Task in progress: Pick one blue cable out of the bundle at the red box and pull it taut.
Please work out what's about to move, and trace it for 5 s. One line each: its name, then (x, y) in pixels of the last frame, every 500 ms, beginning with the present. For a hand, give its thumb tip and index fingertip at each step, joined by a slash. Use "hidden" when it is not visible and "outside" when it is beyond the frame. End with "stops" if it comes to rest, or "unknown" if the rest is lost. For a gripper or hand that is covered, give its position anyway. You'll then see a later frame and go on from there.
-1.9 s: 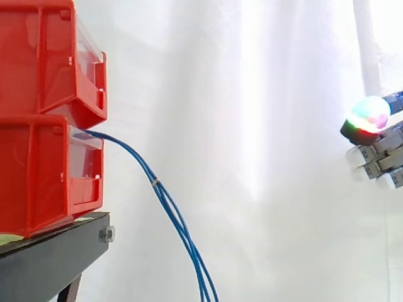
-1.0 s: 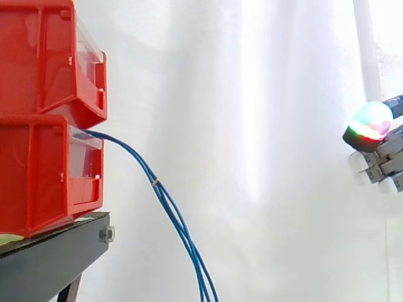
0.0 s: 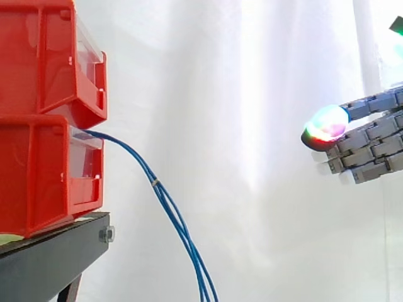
small beige tie: (155, 182) (155, 182) (155, 182) (155, 182) (155, 182) (155, 182) (155, 182) (155, 182) (157, 180) (155, 174) (149, 165)
five-fingered robot hand: (402, 52)/(324, 125) (348, 112)/(270, 187) (294, 171)/(216, 249) (258, 190)/(177, 271) (242, 192)/(159, 273) (235, 198)/(152, 273) (230, 194)/(147, 262) (221, 180)/(147, 239) (214, 170)/(149, 220) (204, 164)/(143, 204) (191, 154)/(130, 187)

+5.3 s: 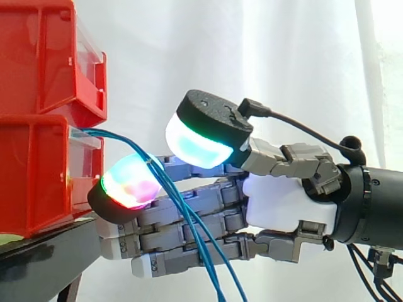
blue cable: (175, 194) (153, 198) (151, 198) (152, 198) (154, 198) (156, 198) (156, 198) (156, 198) (158, 197) (164, 195) (170, 194)
blue cable: (173, 195) (151, 199) (149, 199) (150, 199) (152, 199) (154, 199) (154, 199) (154, 198) (157, 198) (162, 196) (168, 195)
blue cable: (171, 196) (149, 199) (147, 199) (149, 199) (151, 199) (152, 199) (153, 199) (152, 199) (154, 198) (160, 197) (166, 195)
small beige tie: (149, 161) (147, 186) (146, 188) (147, 187) (148, 187) (149, 188) (150, 188) (150, 189) (152, 188) (155, 183) (157, 181)
five-fingered robot hand: (192, 148)/(129, 182) (188, 222)/(130, 263) (175, 214)/(117, 257) (171, 183)/(110, 230) (170, 174)/(110, 220) (171, 185)/(113, 226) (176, 194)/(119, 232) (184, 199)/(132, 236) (190, 199)/(140, 234) (190, 189)/(141, 224) (189, 181)/(140, 211)

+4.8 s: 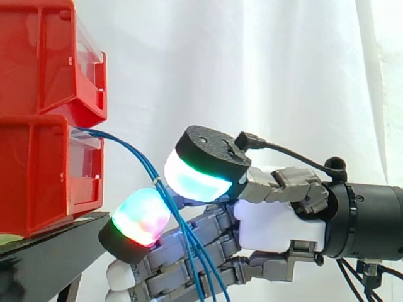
blue cable: (168, 194) (172, 193) (170, 194) (180, 191) (188, 187) (195, 182) (206, 174) (212, 171) (204, 174) (210, 172) (213, 171)
blue cable: (166, 195) (170, 194) (169, 195) (178, 191) (186, 187) (192, 182) (203, 171) (207, 168) (203, 169) (205, 169) (208, 167)
blue cable: (164, 196) (169, 195) (168, 195) (177, 191) (185, 188) (191, 183) (201, 174) (206, 170) (201, 173) (205, 171) (207, 169)
small beige tie: (157, 181) hidden (164, 185) (169, 177) hidden (177, 163) (181, 147) (186, 147) hidden (190, 153) (196, 152)
five-fingered robot hand: (191, 182)/(141, 218) (185, 178)/(137, 198) (197, 193)/(142, 207) (199, 168)/(151, 205) (198, 174)/(157, 196) (196, 152)/(160, 187) (209, 152)/(164, 169) (203, 127)/(170, 168) (212, 158)/(171, 169) (227, 161)/(170, 171) (211, 139)/(177, 169)

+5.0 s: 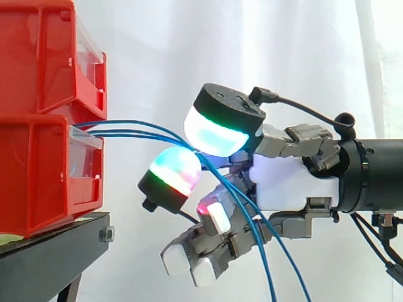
blue cable: (213, 171) (212, 171) (211, 171) (203, 173) (204, 173) (206, 173) (209, 172) (214, 172) (218, 170) (217, 169) (223, 167)
blue cable: (208, 167) (208, 168) (207, 168) (199, 168) (199, 168) (201, 169) (204, 169) (206, 168) (211, 167) (210, 166) (215, 164)
blue cable: (208, 169) (206, 171) (205, 170) (197, 169) (197, 169) (198, 169) (199, 169) (201, 169) (203, 168) (205, 165) (212, 163)
small beige tie: (196, 152) hidden (196, 152) hidden hidden hidden (207, 173) (209, 173) (212, 173) (215, 172) (222, 168)
five-fingered robot hand: (210, 136)/(177, 169) (210, 148)/(177, 169) (204, 138)/(175, 169) (220, 168)/(170, 169) (220, 167)/(170, 169) (216, 159)/(173, 168) (214, 153)/(175, 168) (212, 149)/(176, 167) (214, 147)/(178, 164) (226, 148)/(172, 160) (218, 135)/(175, 157)

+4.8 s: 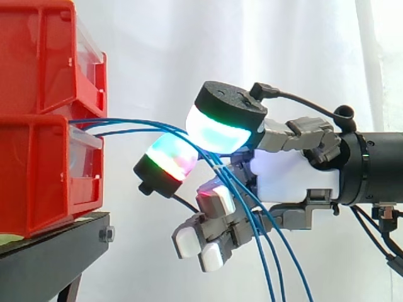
blue cable: (220, 166) (226, 167) (235, 168) (238, 169) (237, 169) (232, 170) (224, 173) (224, 174) (222, 174) stops
blue cable: (212, 164) (219, 164) (228, 164) (232, 164) (231, 164) (232, 165) (232, 168) (227, 163) (212, 163) (208, 166) (207, 170)
blue cable: (208, 162) (217, 164) (227, 165) (230, 165) (229, 164) (230, 166) (201, 172) (164, 188) (156, 191) stops
small beige tie: (219, 167) (228, 170) (240, 172) (244, 171) (244, 171) (245, 171) (238, 199) (183, 249) (167, 262) stops
five-fingered robot hand: (212, 134)/(174, 155) (227, 136)/(177, 159) (232, 131)/(181, 163) (217, 123)/(183, 163) (212, 127)/(183, 163) (211, 133)/(183, 166) (226, 143)/(179, 167) (218, 132)/(178, 166) (229, 152)/(178, 168) (220, 139)/(181, 173) (227, 154)/(184, 180)

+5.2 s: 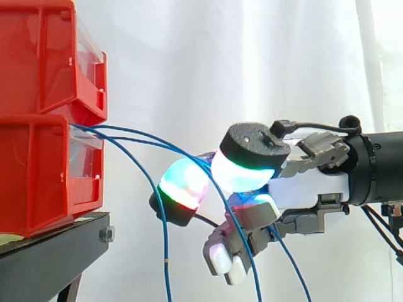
blue cable: (220, 176) (223, 176) (218, 177) (217, 177) (217, 182) (220, 188) (221, 184) (225, 177) (228, 170) (233, 163) (238, 157)
blue cable: (206, 172) (213, 169) (211, 167) (208, 171) (180, 183) (152, 195) stops
five-fingered robot hand: (238, 174)/(184, 182) (221, 149)/(192, 180) (240, 178)/(192, 178) (223, 157)/(190, 182) (239, 195)/(194, 197) (231, 187)/(196, 210) (227, 175)/(196, 205) (225, 157)/(198, 192) (224, 139)/(199, 179) (228, 135)/(203, 171) (233, 135)/(207, 165)

